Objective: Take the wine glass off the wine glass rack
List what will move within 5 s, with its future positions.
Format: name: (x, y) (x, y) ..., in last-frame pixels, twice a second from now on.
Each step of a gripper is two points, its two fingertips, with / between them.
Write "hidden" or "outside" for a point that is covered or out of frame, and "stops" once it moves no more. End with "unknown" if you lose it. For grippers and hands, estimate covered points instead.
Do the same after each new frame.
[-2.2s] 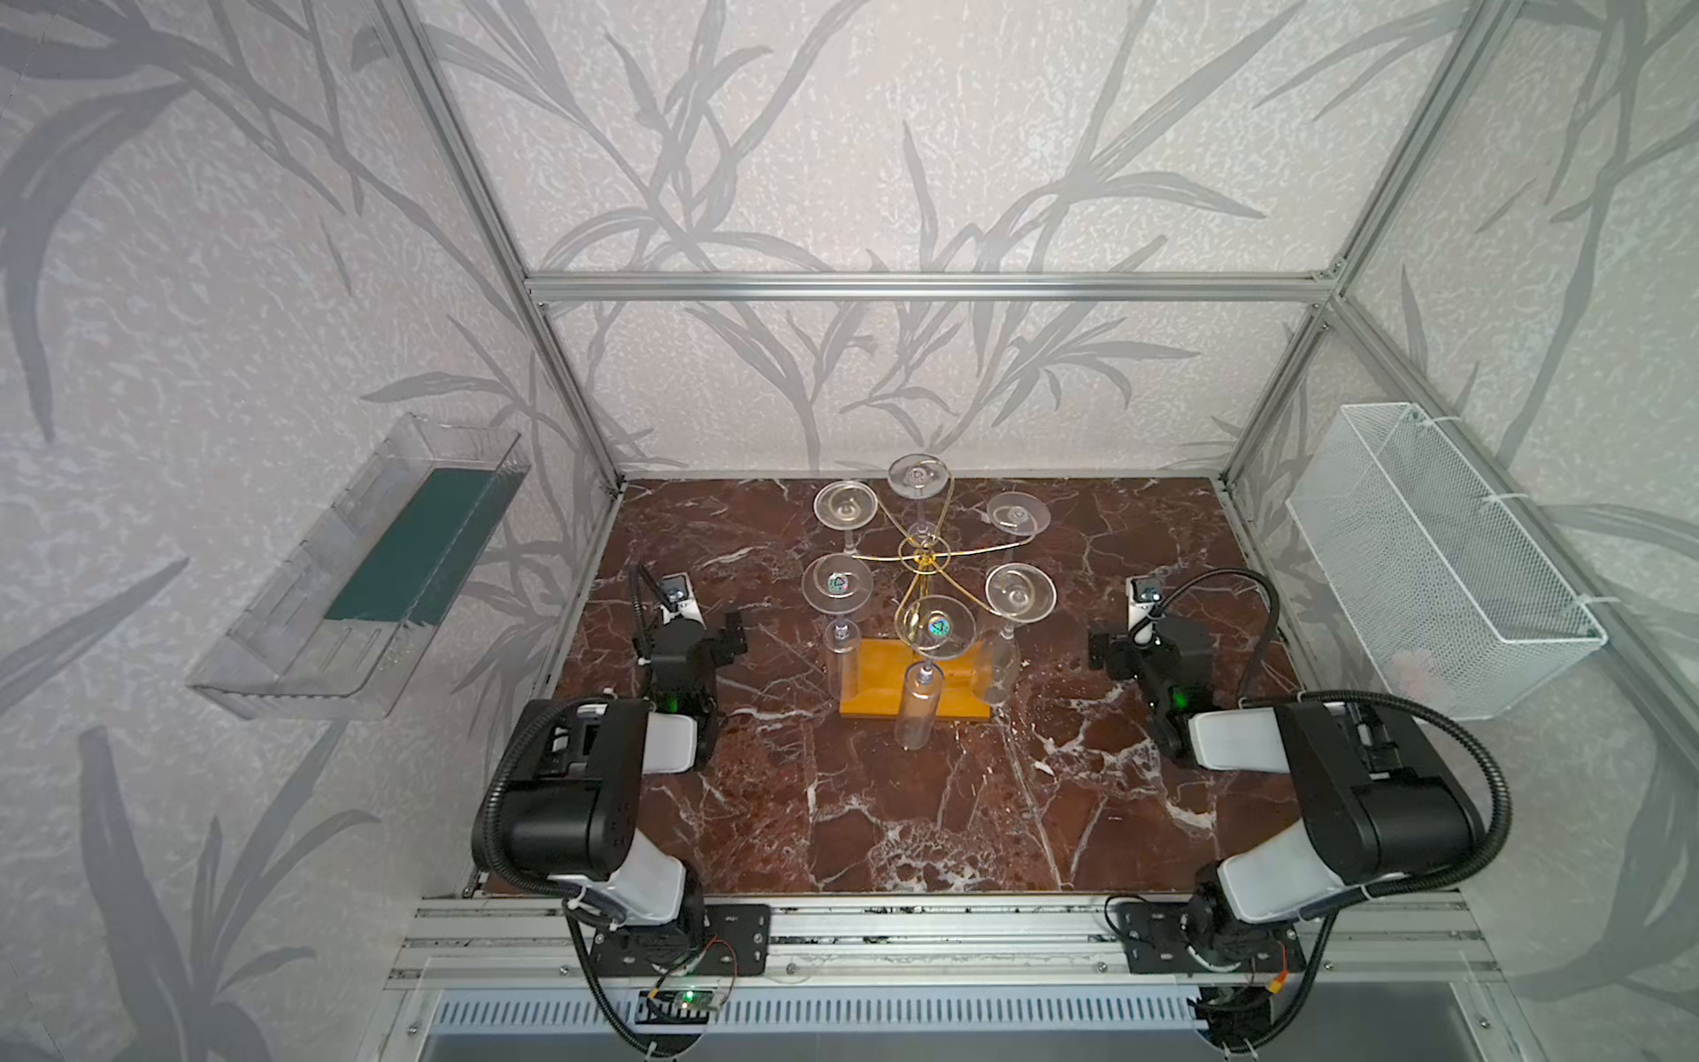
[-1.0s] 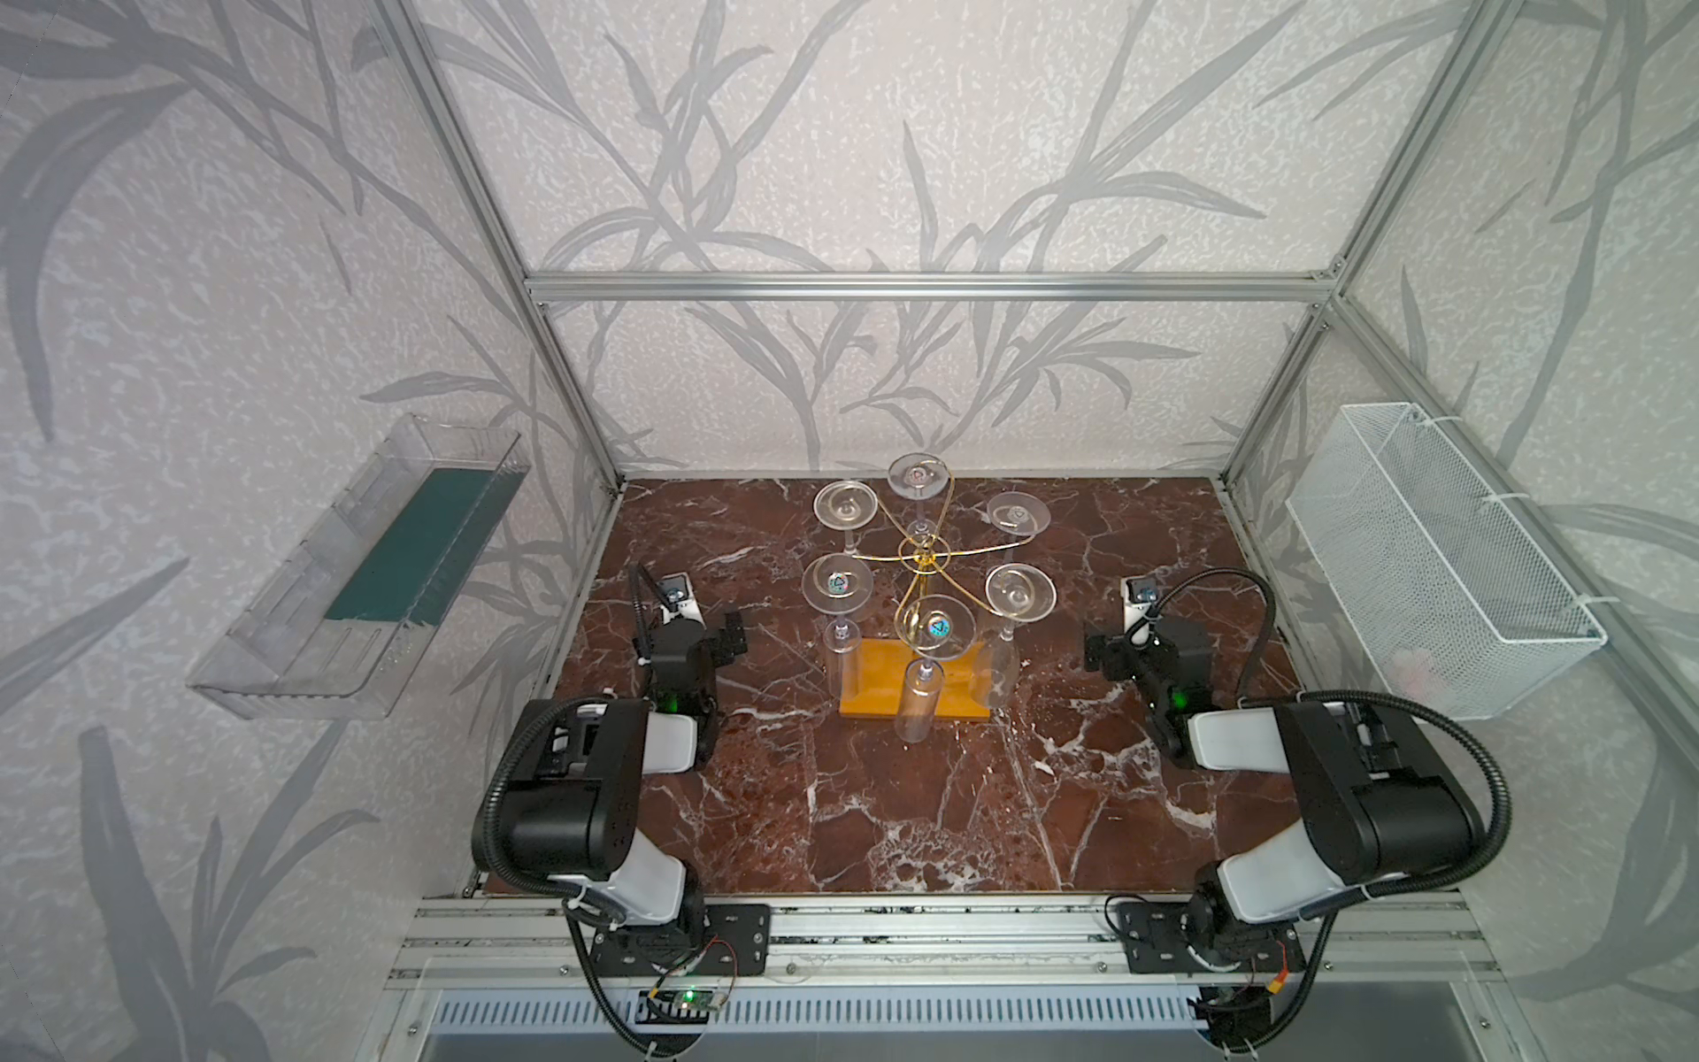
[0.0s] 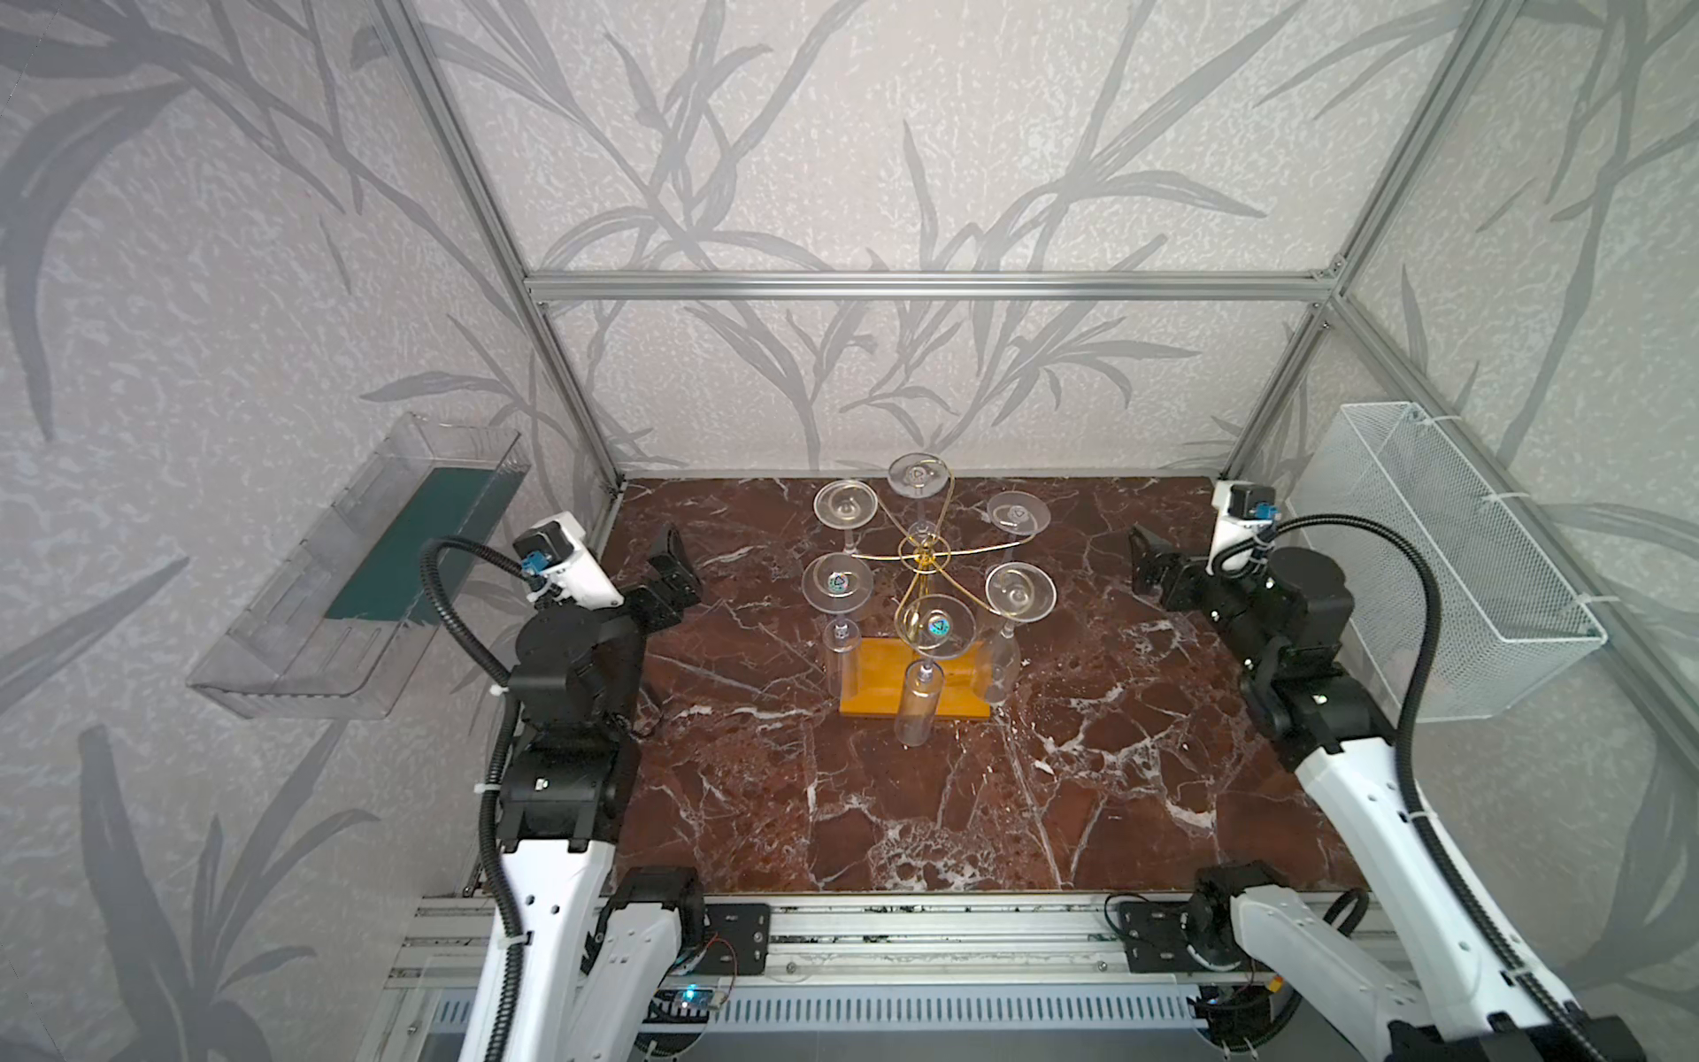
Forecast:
left gripper: (653, 550)/(674, 528) (715, 529)/(737, 519) (778, 509)/(799, 510) (817, 497)/(834, 505) (821, 499)/(828, 507) (823, 499)/(828, 507) (823, 496)/(826, 504) (824, 483)/(827, 491) (826, 470)/(828, 478) (845, 483)/(850, 491) (834, 510)/(839, 518)
right gripper: (1134, 531)/(1168, 542) (1121, 554)/(1154, 556) (1109, 578)/(1139, 570) (1100, 594)/(1127, 580) stops

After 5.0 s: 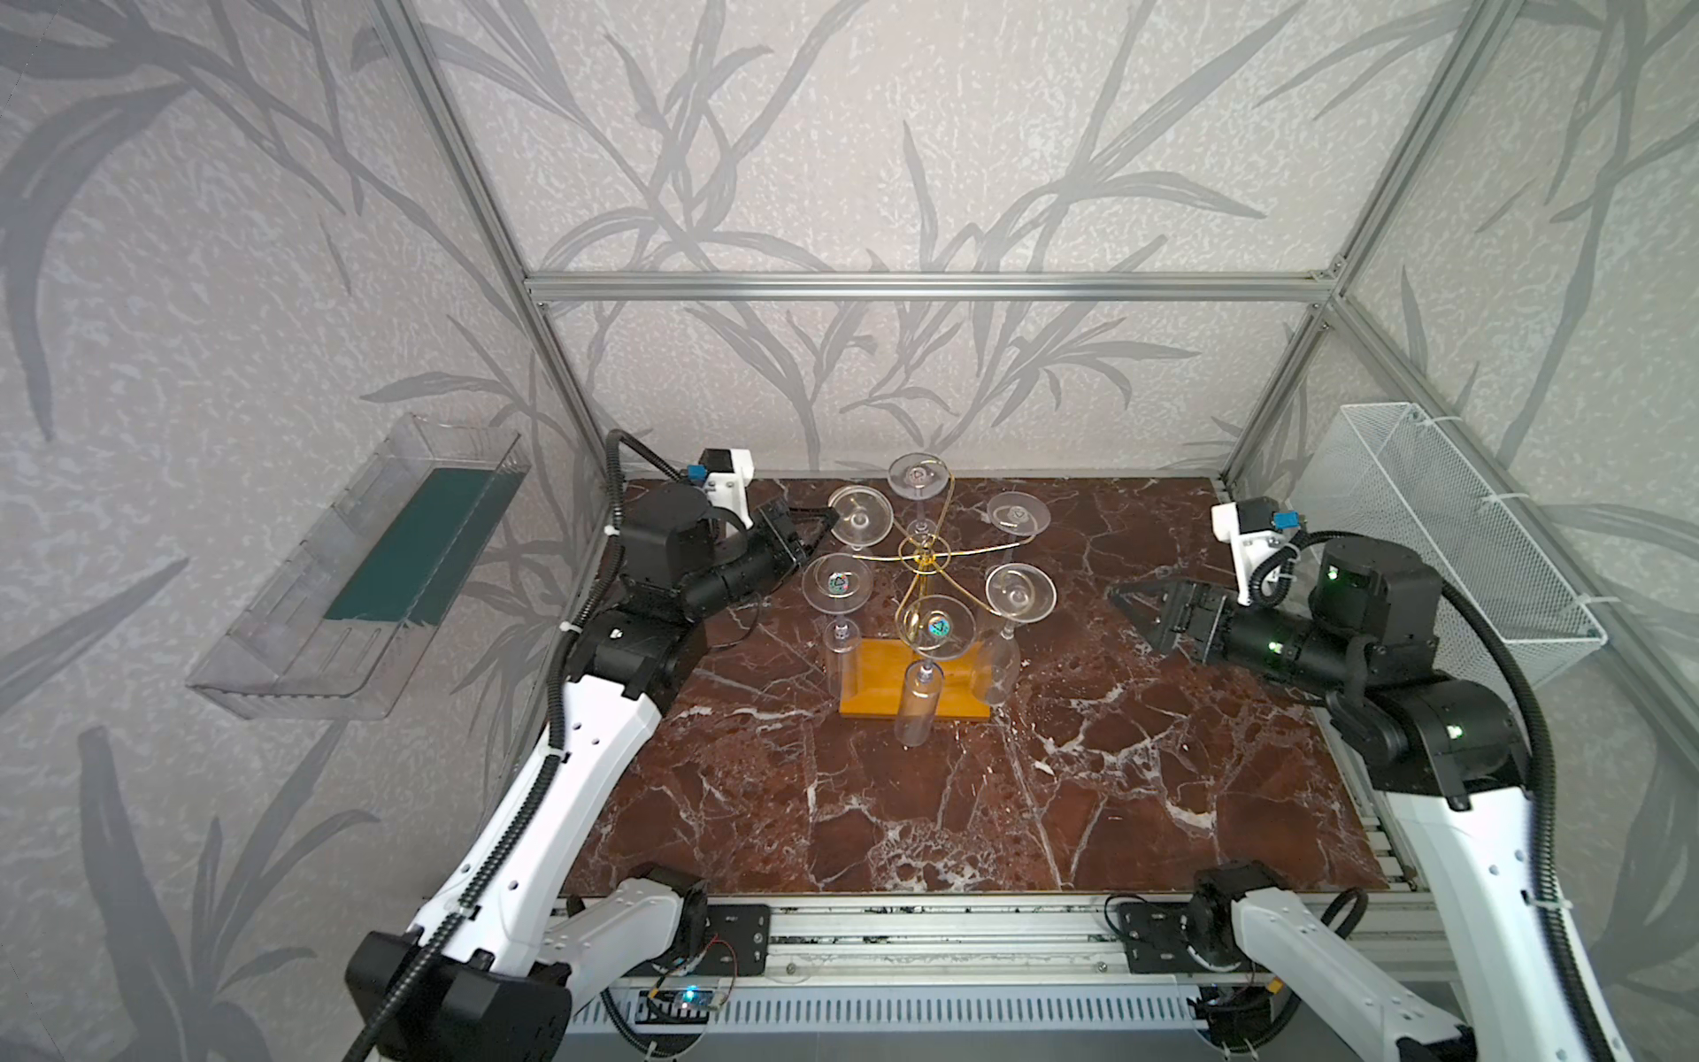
clear tapered champagne flute: (855, 560) (825, 559) (799, 531) (798, 470) (880, 436) (973, 420) (990, 422) (990, 422) (1002, 421) (998, 432) (975, 458)
left gripper: (834, 510)/(839, 518) (802, 515)/(807, 523) (774, 500)/(780, 508) (775, 466)/(781, 474) (877, 490)/(885, 498) (989, 558)/(997, 566) (1006, 560)/(1014, 568) (970, 553)/(995, 583) (885, 495)/(951, 571) (904, 421)/(982, 496) (942, 415)/(1010, 462)
right gripper: (1107, 589)/(1126, 576) (1107, 589)/(1126, 576) (1110, 587)/(1127, 573) (1111, 568)/(1128, 551) (1079, 510)/(1100, 489) (1006, 503)/(1033, 474) (983, 509)/(1001, 492) (985, 507)/(993, 502) (996, 508)/(1003, 502) (994, 522)/(1002, 514) (977, 547)/(985, 539)

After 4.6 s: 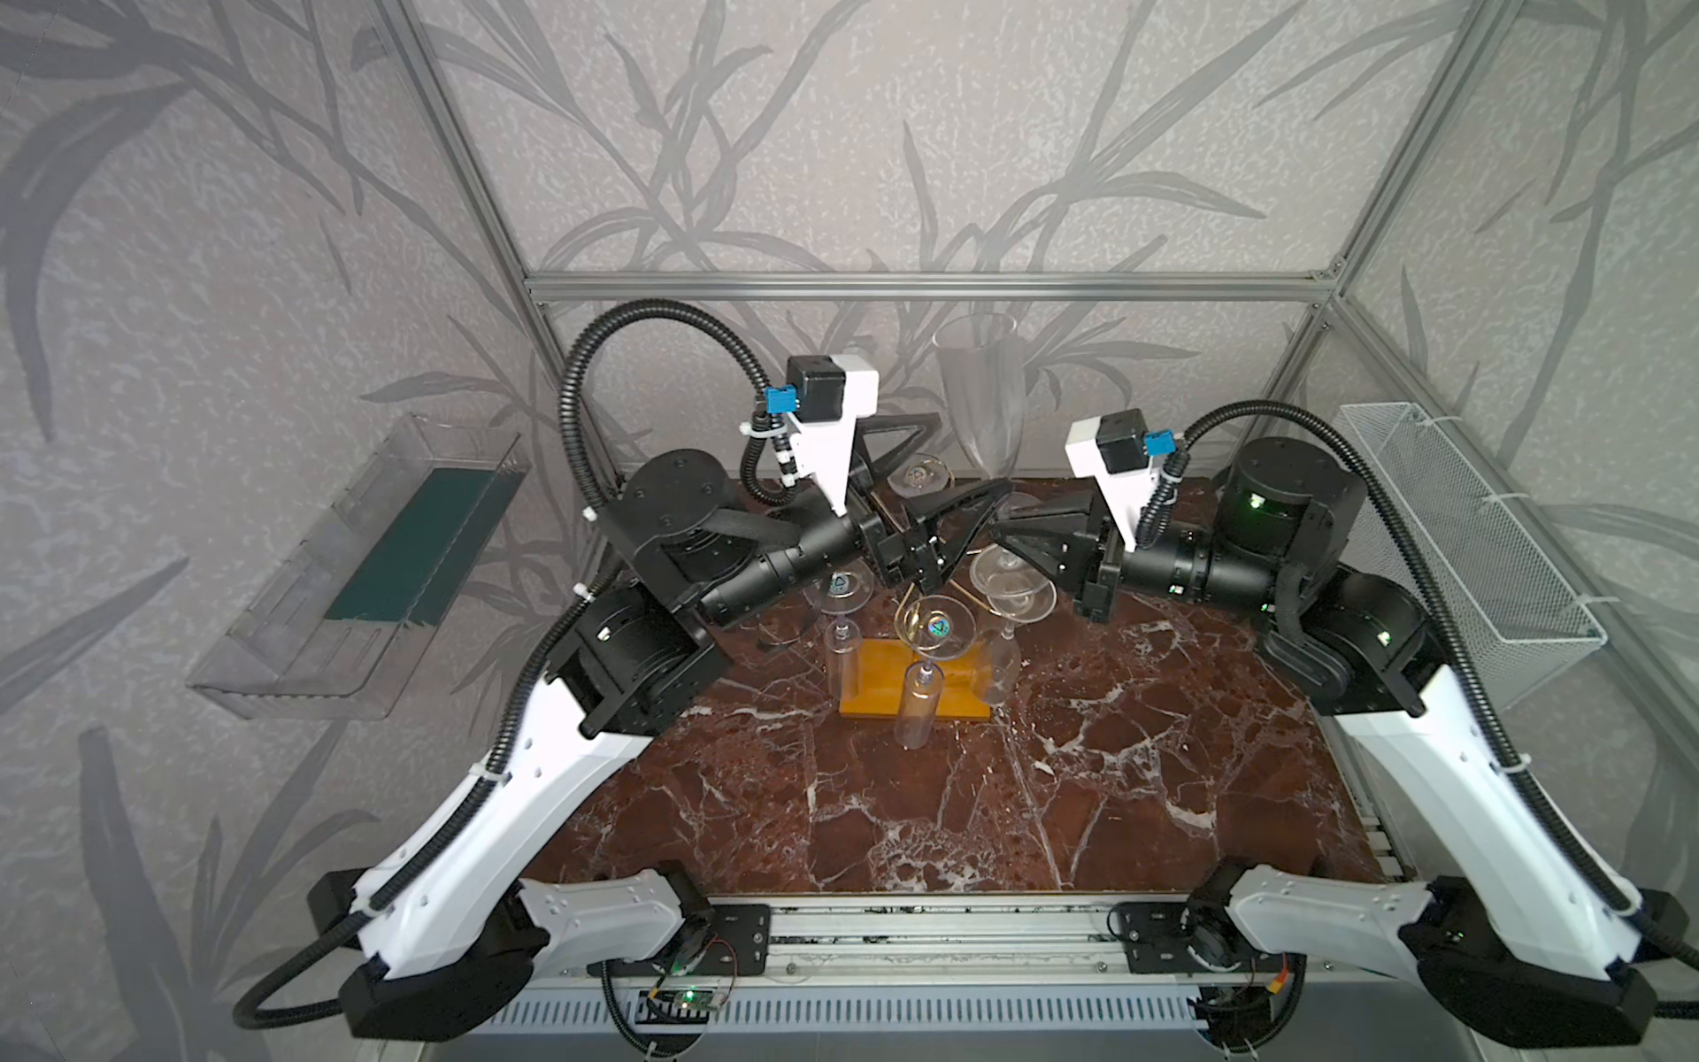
clear tapered champagne flute: (988, 438) (972, 463) (968, 473) (963, 467) (902, 422) (787, 373) (779, 442) (789, 512) (787, 524) stops
left gripper: (937, 419)/(1009, 483) (943, 414)/(1011, 457) (949, 412)/(1015, 445) (946, 406)/(1012, 438) (886, 365)/(946, 390) (768, 327)/(815, 333) (760, 405)/(803, 407) (773, 483)/(812, 486) (771, 506)/(809, 509) (770, 520)/(807, 523) (762, 528)/(812, 530)
right gripper: (985, 528)/(993, 520) (975, 551)/(983, 543) (973, 560)/(981, 552) (985, 571)/(1001, 534) (1041, 596)/(1081, 516) (1114, 614)/(1177, 541) (1120, 617)/(1181, 574) (1126, 621)/(1181, 603) (1131, 621)/(1189, 608) stops

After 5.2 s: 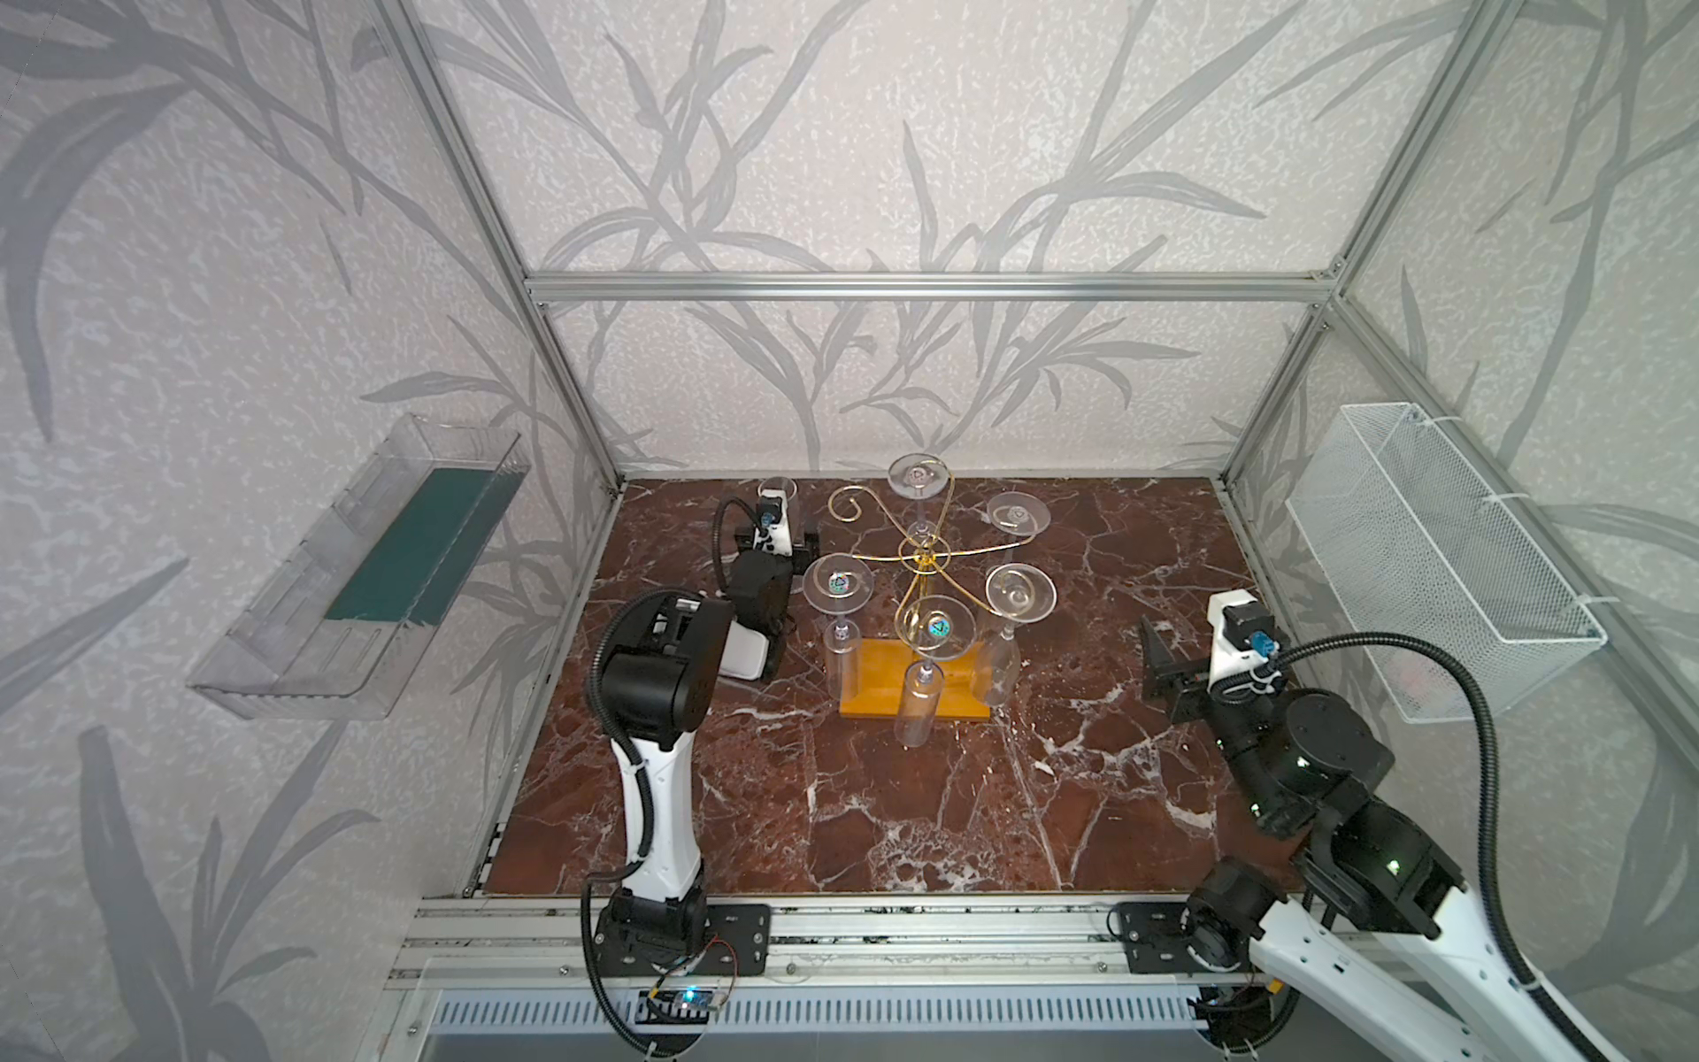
left gripper: (757, 531)/(815, 534) (751, 539)/(815, 542) (735, 523)/(799, 528) (682, 499)/(733, 489) (701, 566)/(743, 544) (769, 581)/(792, 582) (809, 582)/(821, 592) stops
right gripper: (1142, 621)/(1203, 619) (1152, 624)/(1216, 624) (1155, 619)/(1221, 616) (1150, 600)/(1213, 605) (1120, 619)/(1168, 600) (1087, 621)/(1133, 593) (1066, 623)/(1109, 594) (1062, 624)/(1107, 595) (1068, 624)/(1114, 595) (1075, 624)/(1123, 595) (1087, 627)/(1137, 595)

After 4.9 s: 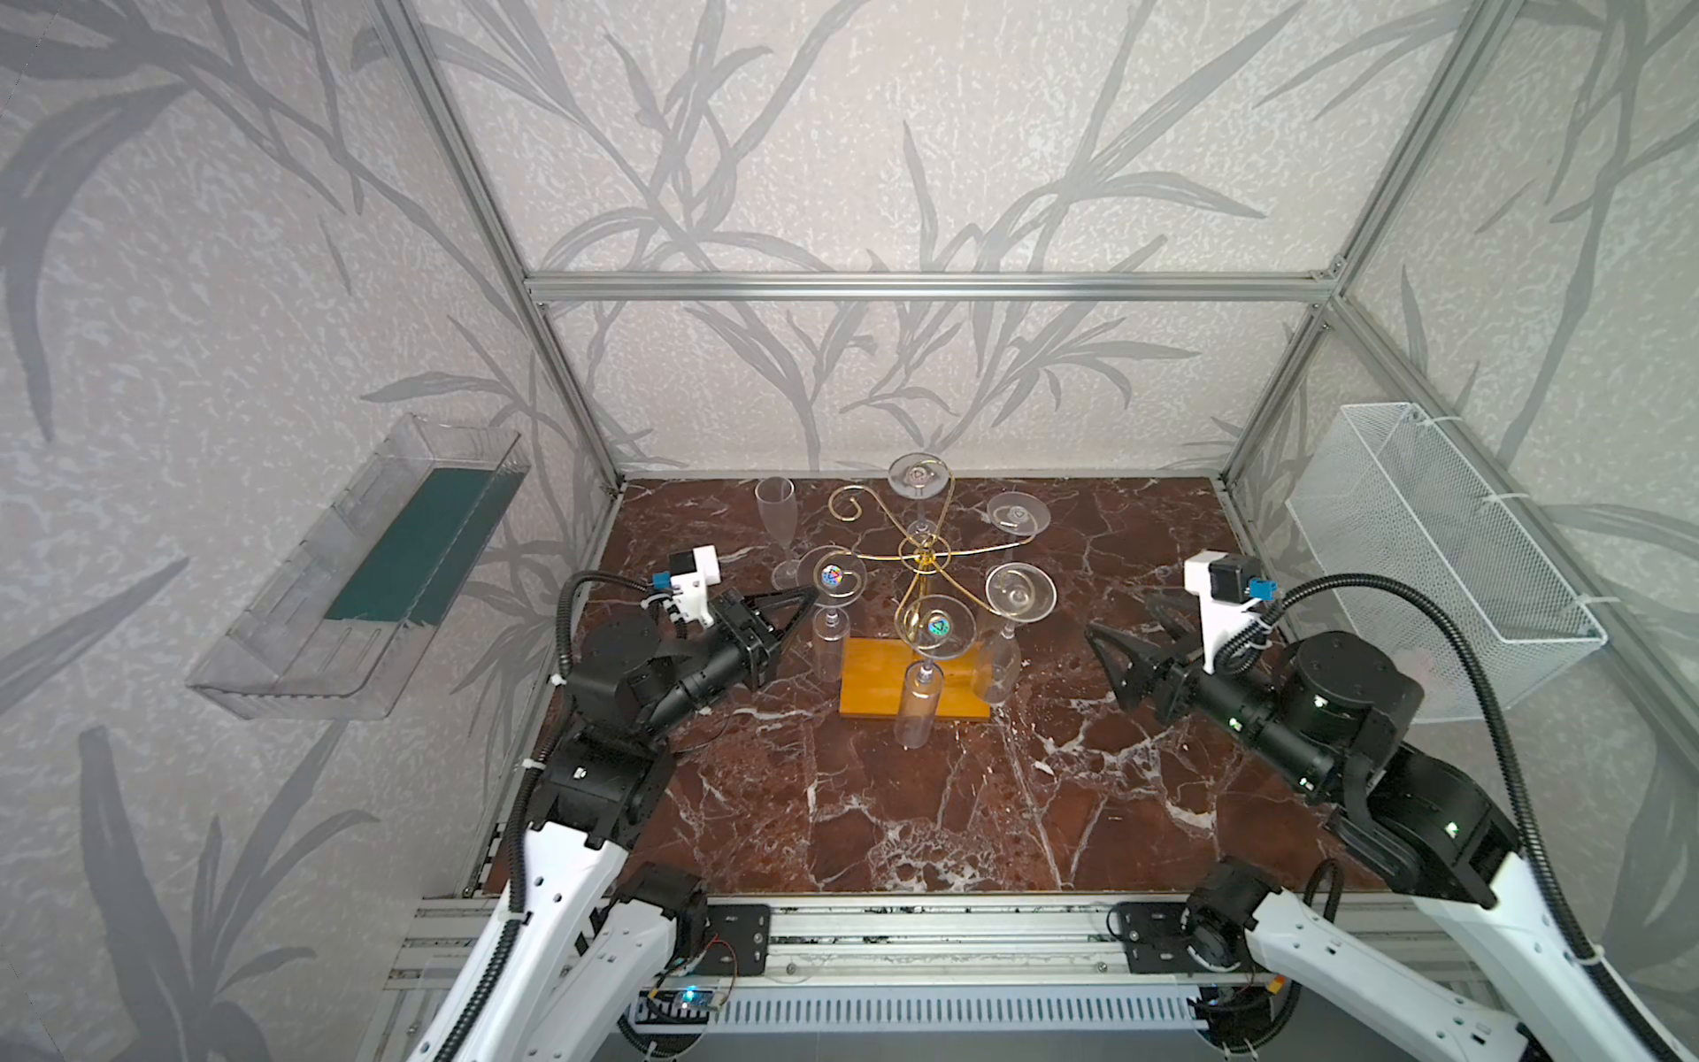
clear cylindrical stemmed glass: (831, 616) (835, 601) (845, 595) (862, 608) (860, 627) (803, 632) (722, 569) (656, 441) (819, 443) (921, 451) (962, 452)
left gripper: (812, 587)/(818, 595) (820, 564)/(825, 572) (832, 555)/(837, 563) (848, 572)/(854, 580) (847, 598)/(853, 606) (802, 621)/(807, 629) (756, 593)/(762, 600) (767, 555)/(775, 563) (851, 576)/(859, 584) (911, 589)/(919, 597) (912, 577)/(935, 603)
right gripper: (1086, 627)/(1136, 595) (1092, 627)/(1142, 595) (1094, 627)/(1144, 595) (1095, 628)/(1146, 595) (1102, 632)/(1152, 597) (1100, 633)/(1150, 599) (1093, 631)/(1142, 599) (1075, 611)/(1120, 581) (996, 578)/(1029, 532) (945, 573)/(972, 524) (943, 566)/(964, 529)

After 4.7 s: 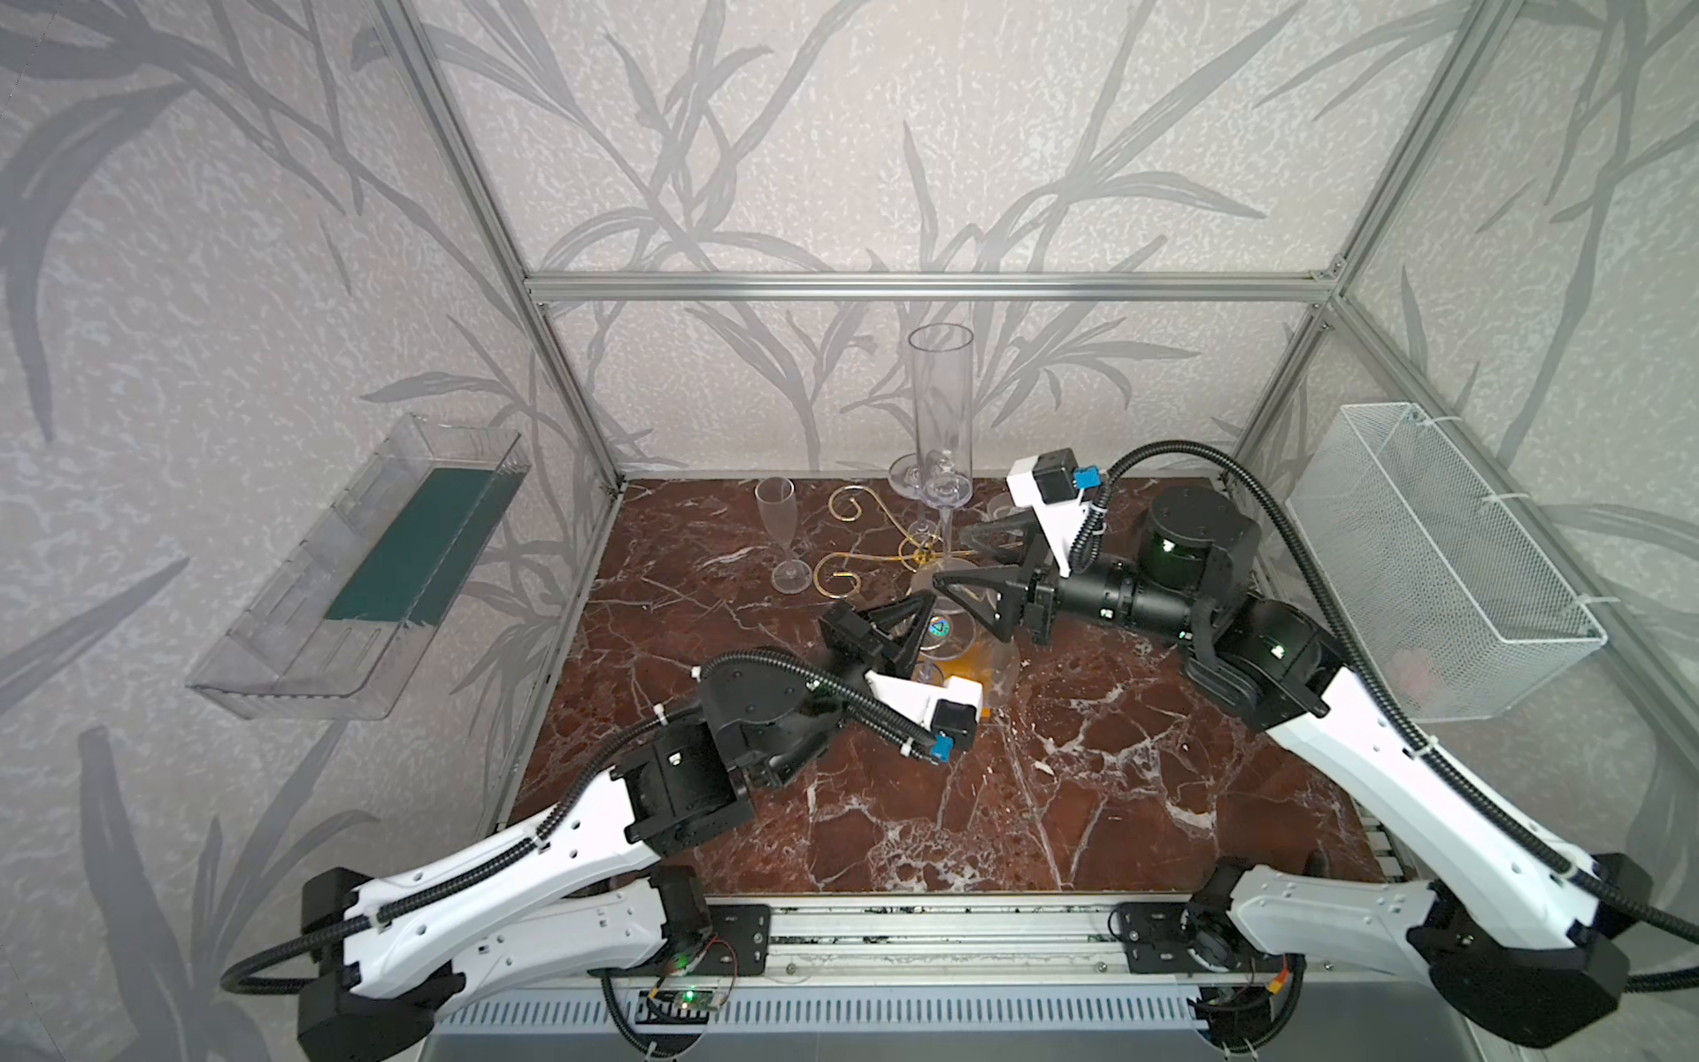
clear cylindrical stemmed glass: (945, 457) (973, 448) (1001, 440) (1018, 478) (990, 508) (964, 528) (945, 525) (893, 548) (799, 578) (706, 608) (728, 592)
left gripper: (929, 592)/(937, 600) (901, 567)/(934, 605) (874, 541)/(930, 610) (902, 484)/(965, 591) (938, 464)/(999, 533) (967, 462)/(1021, 518) (946, 465)/(1008, 503) (880, 488)/(951, 518) (790, 520)/(855, 538) (701, 552)/(759, 558) (705, 535)/(759, 534)
right gripper: (932, 579)/(958, 531) (950, 557)/(968, 527) (968, 535)/(978, 524) (980, 558)/(988, 550) (963, 587)/(971, 579) (949, 605)/(958, 596) (945, 621)/(959, 598) (976, 630)/(1014, 547) (1025, 619)/(1075, 544) (1075, 608)/(1136, 542) (1089, 618)/(1152, 554)

